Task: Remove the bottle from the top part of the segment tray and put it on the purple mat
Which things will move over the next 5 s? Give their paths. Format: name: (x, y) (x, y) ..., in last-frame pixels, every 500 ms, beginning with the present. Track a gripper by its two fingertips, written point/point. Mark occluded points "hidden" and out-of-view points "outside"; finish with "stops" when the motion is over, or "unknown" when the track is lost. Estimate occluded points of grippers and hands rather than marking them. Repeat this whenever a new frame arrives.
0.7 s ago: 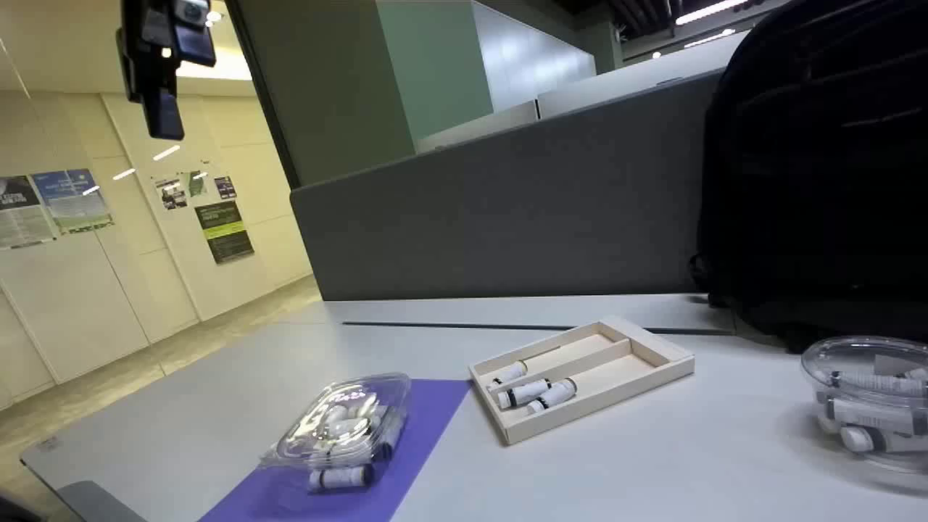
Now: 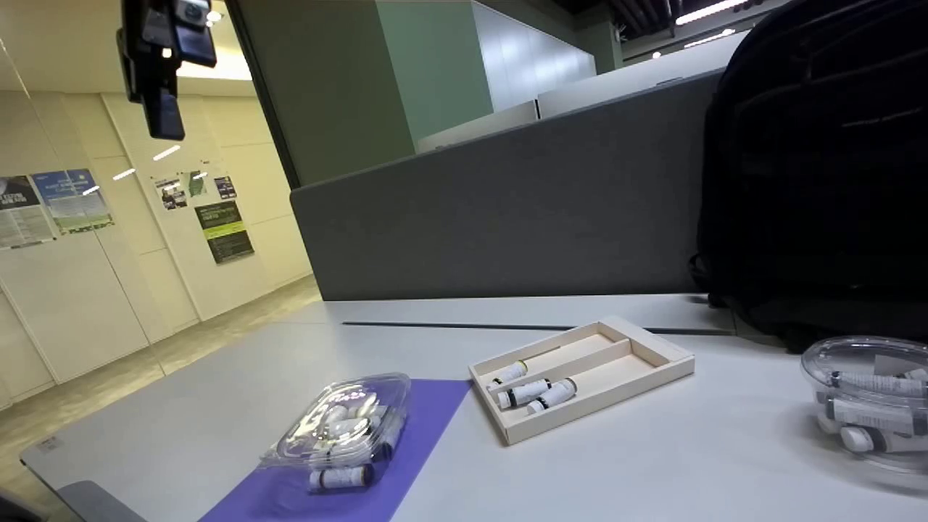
gripper: (202, 65)/(171, 133) (240, 77)/(218, 137) (372, 175)/(341, 192) (449, 250)/(396, 252) (465, 256)/(412, 257) (519, 283)/(469, 285) (526, 306)/(479, 310) (532, 318)/(485, 322) (524, 341)/(476, 345) (527, 359)/(478, 362) (532, 365)/(483, 368)

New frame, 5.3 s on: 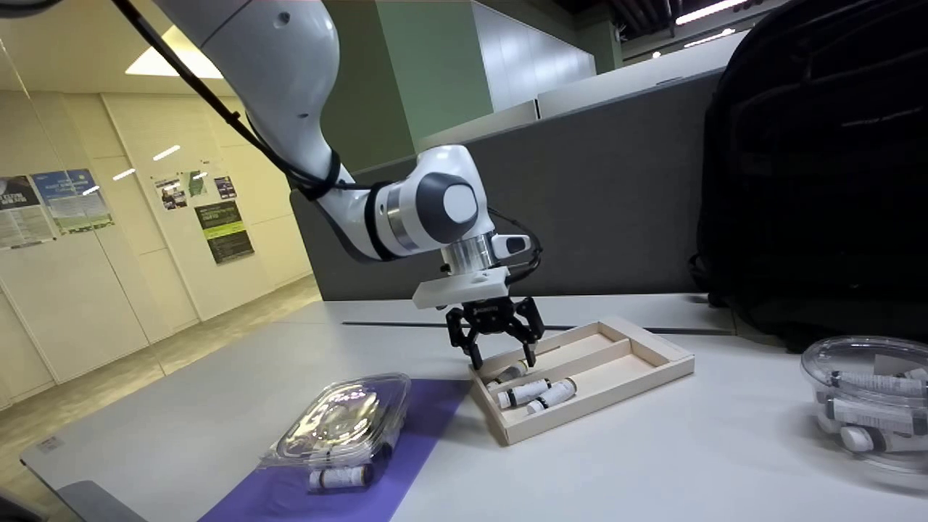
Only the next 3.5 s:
small white bottle with dark band: (509, 374) (509, 373) (507, 370) (496, 361) (465, 345) (435, 353) (427, 381) (431, 399)
gripper: (531, 363)/(482, 367) (532, 366)/(483, 370) (522, 371)/(492, 374) (521, 358)/(507, 360) (488, 333)/(473, 335) (445, 345)/(431, 349) (437, 371)/(422, 374) (451, 375)/(417, 383)

